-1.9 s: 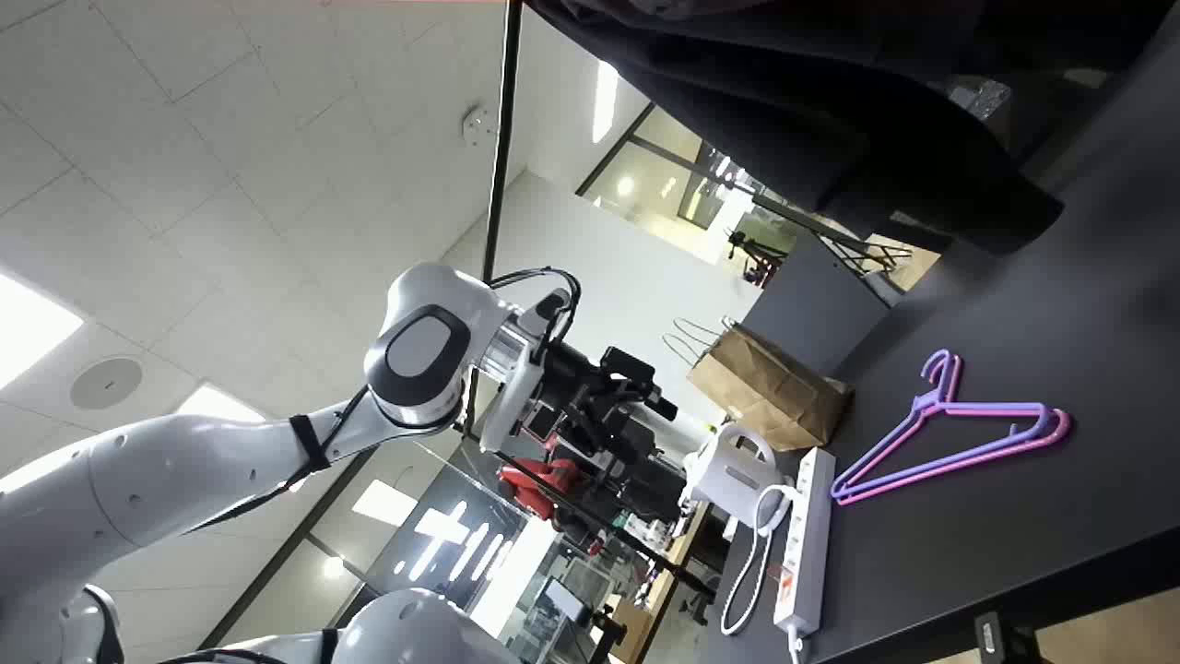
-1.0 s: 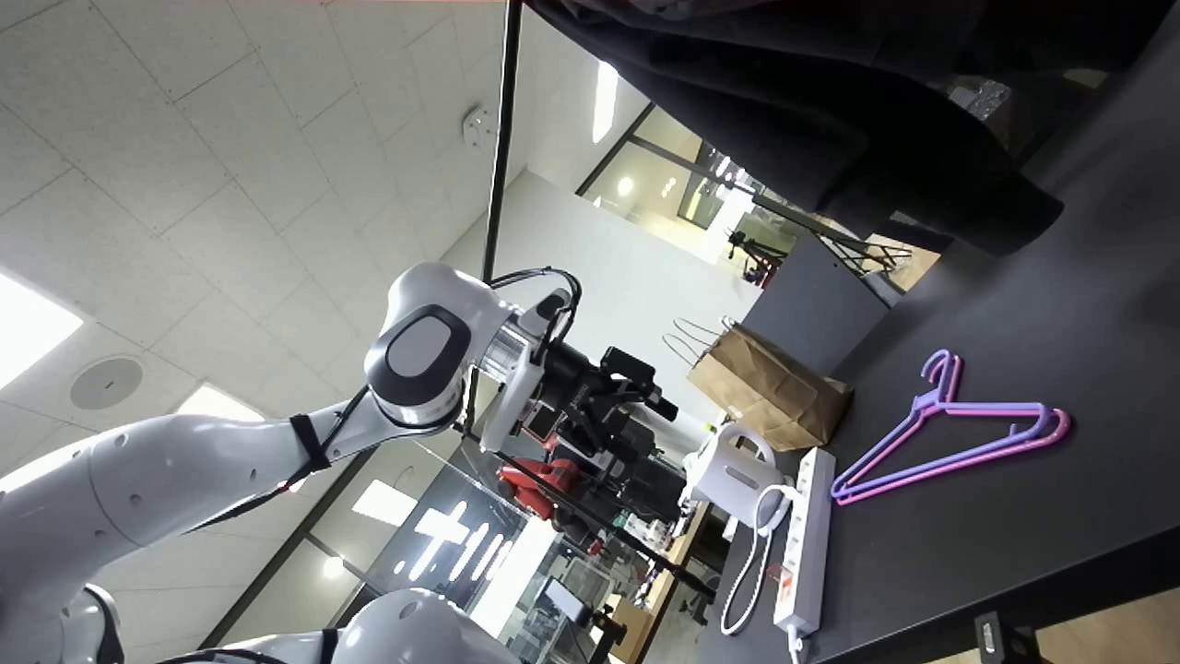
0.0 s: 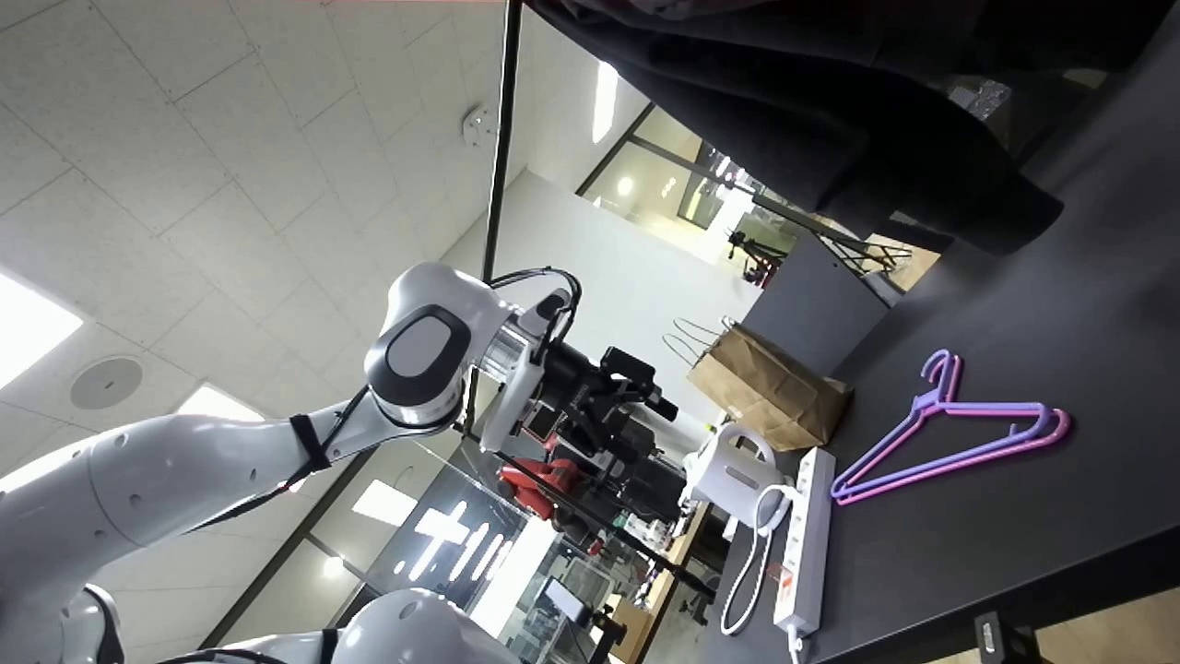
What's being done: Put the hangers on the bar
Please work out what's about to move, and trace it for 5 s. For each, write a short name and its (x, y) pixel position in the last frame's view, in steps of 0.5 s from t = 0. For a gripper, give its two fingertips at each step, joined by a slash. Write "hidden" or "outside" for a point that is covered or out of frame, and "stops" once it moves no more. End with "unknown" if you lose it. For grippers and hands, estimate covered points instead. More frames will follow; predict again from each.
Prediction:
gripper: (674, 413)/(638, 456) (677, 394)/(643, 441) (700, 346)/(670, 403) (727, 320)/(695, 377) (728, 320)/(695, 377) (734, 317)/(706, 373) (766, 345)/(741, 396) (793, 358)/(770, 405) (795, 358)/(771, 406) (824, 384)/(802, 437) (841, 399)/(826, 455)

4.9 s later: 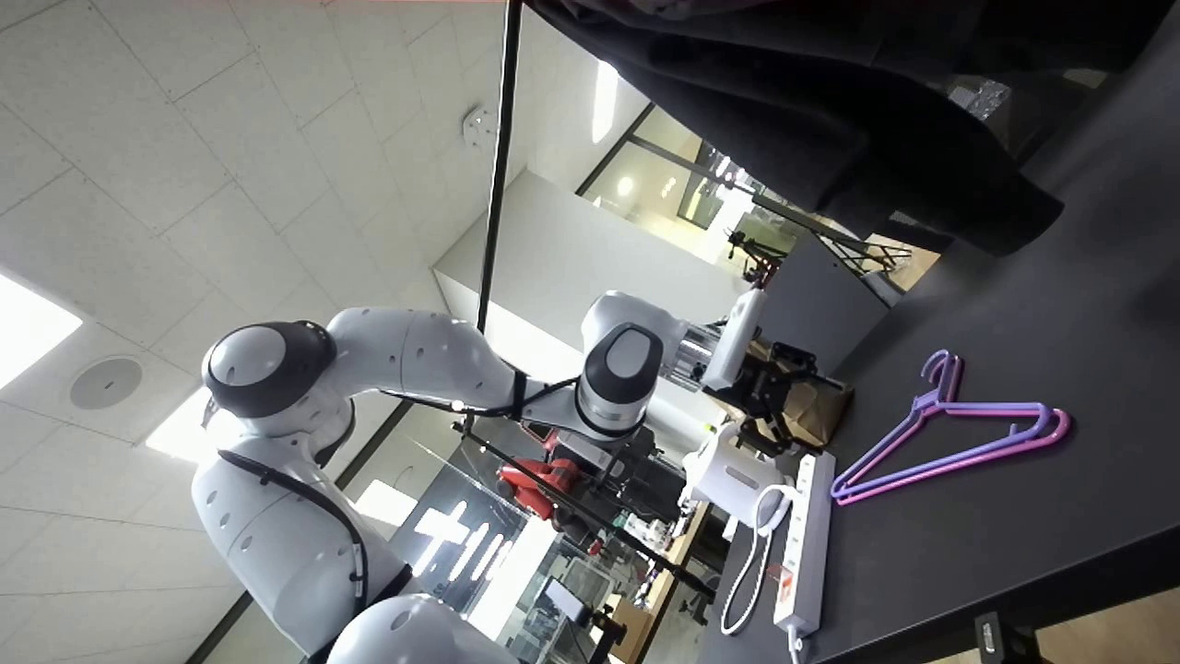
purple hanger: (942, 428) (942, 428) (942, 428) (942, 428) (942, 427) (942, 426) (943, 423) (944, 421) (945, 419) (908, 386) (829, 367)
pink hanger: (953, 433) (953, 433) (953, 433) (953, 433) (953, 433) (953, 432) (954, 427) (955, 422) (958, 420) (921, 387) (840, 369)
gripper: (839, 393)/(822, 450) (851, 419)/(836, 474) (876, 431)/(861, 484) (897, 439)/(882, 490) (904, 446)/(887, 498) (908, 456)/(895, 493) (906, 466)/(903, 476) (907, 466)/(899, 485) (908, 467)/(906, 472) (884, 437)/(883, 442) (801, 403)/(801, 407)

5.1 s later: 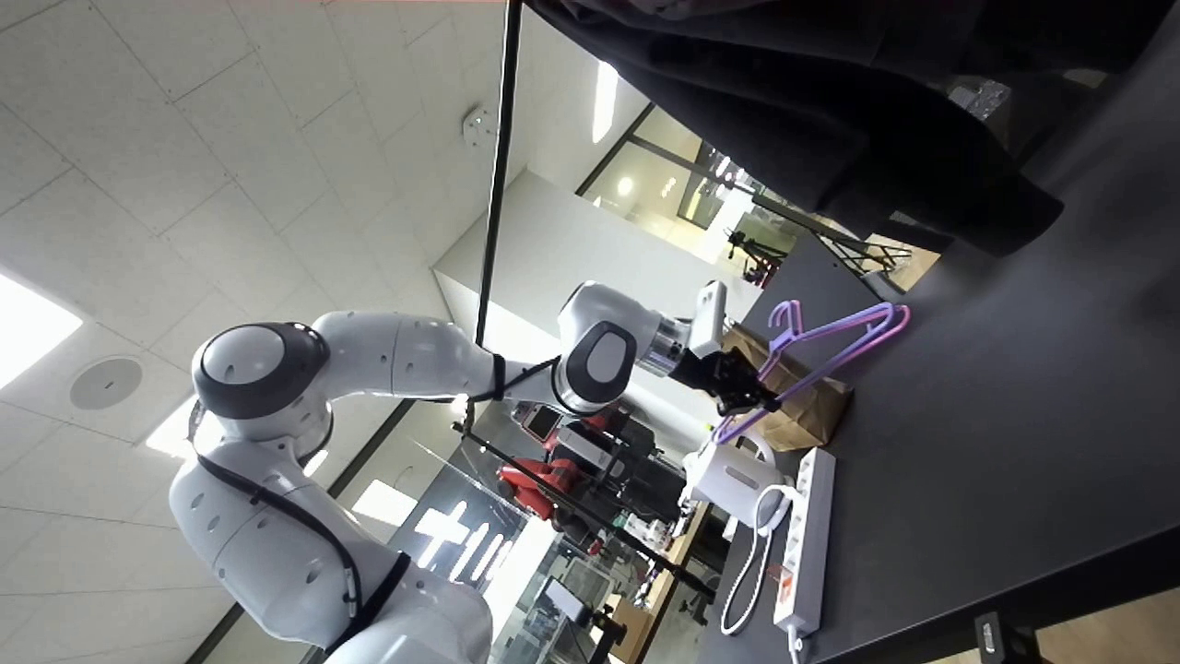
purple hanger: (804, 365) (765, 376) (769, 376) (698, 343) (627, 309) (583, 303) (599, 314) (615, 320) stops
pink hanger: (815, 367) (775, 378) (778, 378) (705, 344) (633, 311) (589, 304) (607, 317) (620, 324) stops
gripper: (779, 403)/(779, 406) (746, 407)/(746, 410) (747, 407)/(748, 411) (708, 373)/(709, 376) (614, 334)/(616, 337) (575, 327)/(577, 330) (595, 341)/(597, 343) (610, 348)/(612, 350) stops

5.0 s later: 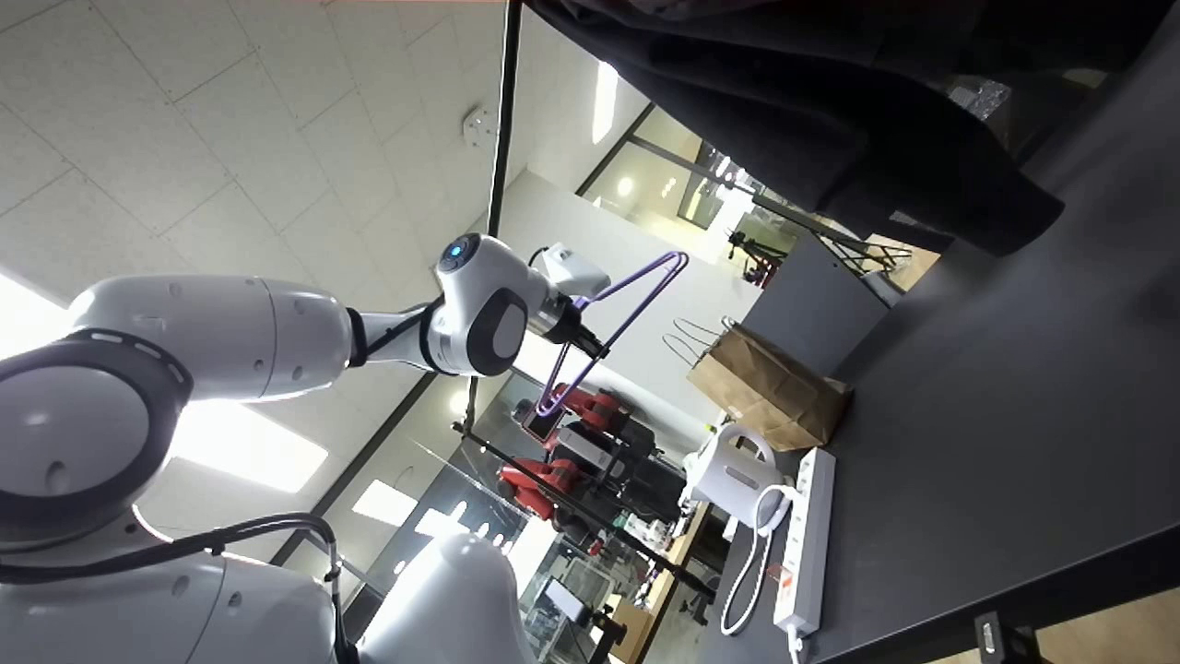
purple hanger: (607, 325) (595, 307) (584, 289) (572, 273) (556, 272) (539, 280) (526, 304) (516, 325) (513, 338) (520, 325) (522, 314)
pink hanger: (612, 326) (601, 310) (590, 293) (578, 277) (562, 275) (545, 283) (530, 305) (521, 327) (519, 340) (524, 327) (525, 316)
gripper: (604, 351)/(606, 353) (583, 352)/(585, 354) (570, 321)/(573, 323) (572, 299)/(575, 301) (556, 294)/(559, 297) (534, 301)/(537, 303) (523, 323)/(526, 325) (512, 347)/(515, 349) (512, 354)/(515, 356) (526, 344)/(529, 346) (531, 332)/(534, 334)

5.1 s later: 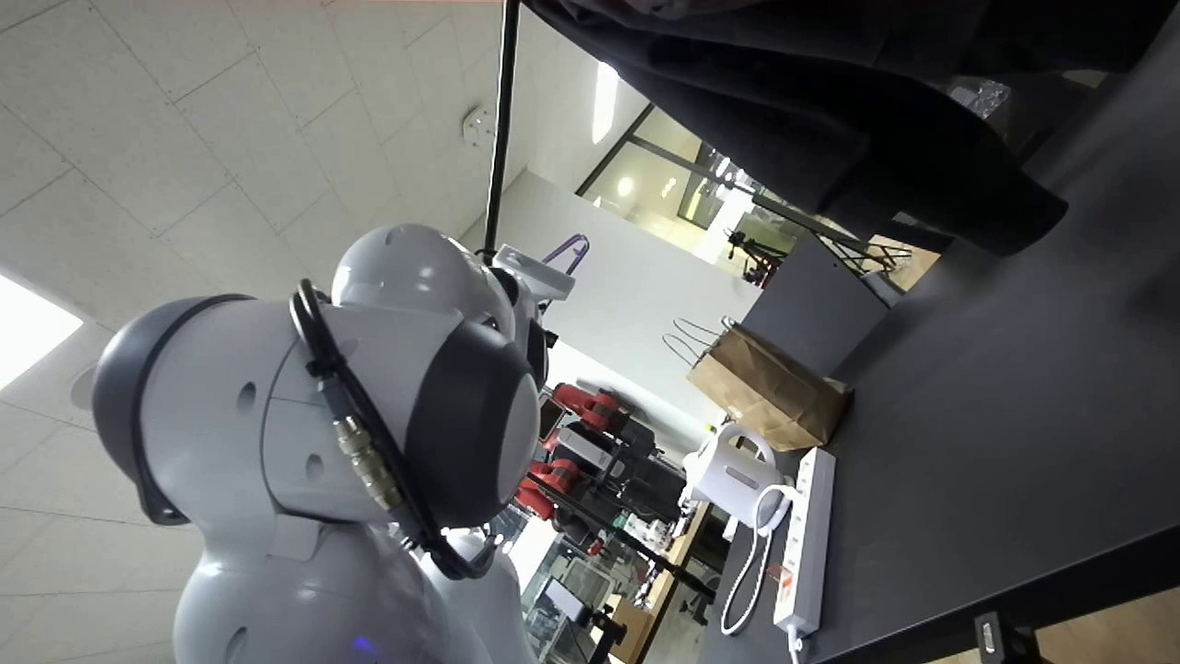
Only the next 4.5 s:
gripper: (532, 332)/(535, 334) (540, 337)/(543, 339) (542, 341)/(545, 342) (534, 338)/(556, 349) (518, 321)/(558, 339) (511, 292)/(554, 307) (509, 296)/(552, 307) (514, 306)/(549, 313) (508, 380)/(531, 390) (470, 431)/(485, 446)

